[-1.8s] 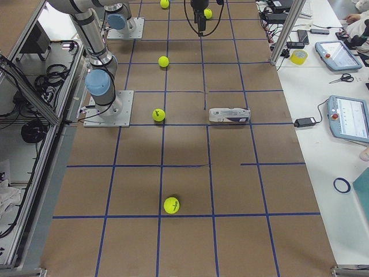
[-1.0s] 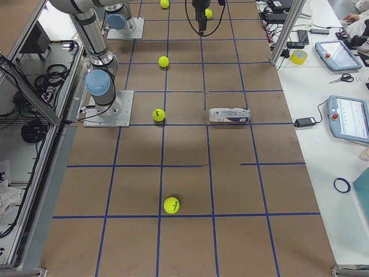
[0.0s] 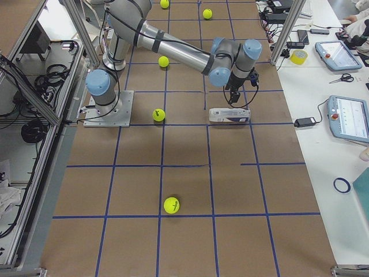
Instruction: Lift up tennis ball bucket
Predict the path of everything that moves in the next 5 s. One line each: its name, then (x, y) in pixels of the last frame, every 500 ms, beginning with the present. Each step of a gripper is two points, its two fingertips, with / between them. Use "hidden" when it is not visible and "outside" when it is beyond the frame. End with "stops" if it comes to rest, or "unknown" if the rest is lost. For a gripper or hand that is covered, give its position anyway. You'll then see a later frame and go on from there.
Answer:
clear tennis ball can with white label: (229, 115) (229, 115) (229, 115) (228, 107) (225, 91) (220, 77) (213, 68) (205, 59) (199, 52) (201, 50) (202, 49)
robot's right gripper: (227, 90)/(229, 103) (227, 103)/(229, 116) (226, 108)/(229, 121) (226, 111)/(228, 123) (225, 104)/(227, 113) (214, 72)/(216, 77) (201, 51)/(205, 53) (198, 48)/(203, 48) (196, 54)/(200, 54) (198, 50)/(202, 50) (200, 51)/(205, 51)

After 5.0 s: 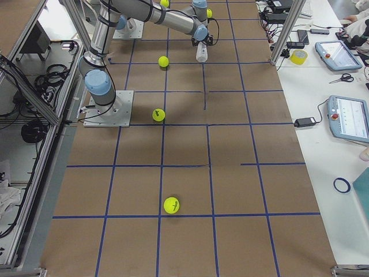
robot's left gripper: outside outside outside outside outside (204, 9)/(205, 16) (206, 25)/(208, 32) (208, 31)/(211, 33) (208, 34)/(211, 34) (209, 37)/(210, 36) (208, 39)/(209, 37)
robot's right gripper: (200, 51)/(205, 51) (201, 52)/(207, 52) (198, 51)/(210, 51) (200, 49)/(213, 50) (200, 44)/(214, 49) (187, 38)/(199, 48) (180, 30)/(187, 42) (188, 20)/(191, 32) (200, 23)/(203, 34) (211, 27)/(213, 38) (209, 35)/(210, 45)

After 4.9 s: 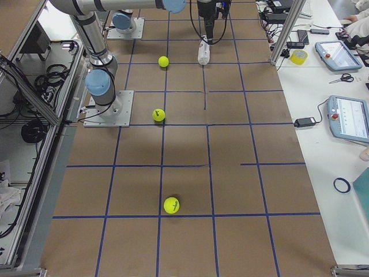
clear tennis ball can with white label: (204, 50) (204, 50) (204, 50) (204, 50) (204, 50) (204, 50) (204, 49) (207, 46) (212, 40) (217, 36) (218, 36)
robot's left gripper: (209, 39)/(210, 37) (205, 39)/(207, 38) (204, 40)/(206, 39) (204, 41)/(206, 40) (205, 41)/(206, 40) (206, 39)/(207, 38) (206, 37)/(206, 37) (208, 31)/(208, 31) (213, 26)/(213, 26) (219, 25)/(219, 25) (221, 27)/(221, 27)
robot's right gripper: (209, 34)/(210, 44) (207, 34)/(209, 44) (205, 34)/(207, 44) (204, 34)/(205, 45) (204, 35)/(205, 46) (204, 35)/(205, 46) (203, 36)/(205, 46) stops

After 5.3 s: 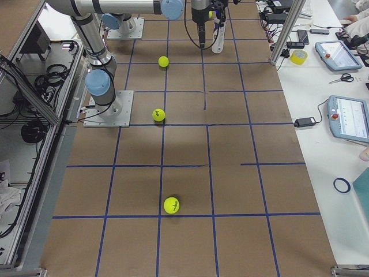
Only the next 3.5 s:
robot's left gripper: (222, 28)/(222, 28) (219, 27)/(221, 32) (219, 21)/(222, 27) (212, 6)/(215, 12) outside/(197, 3) outside outside outside

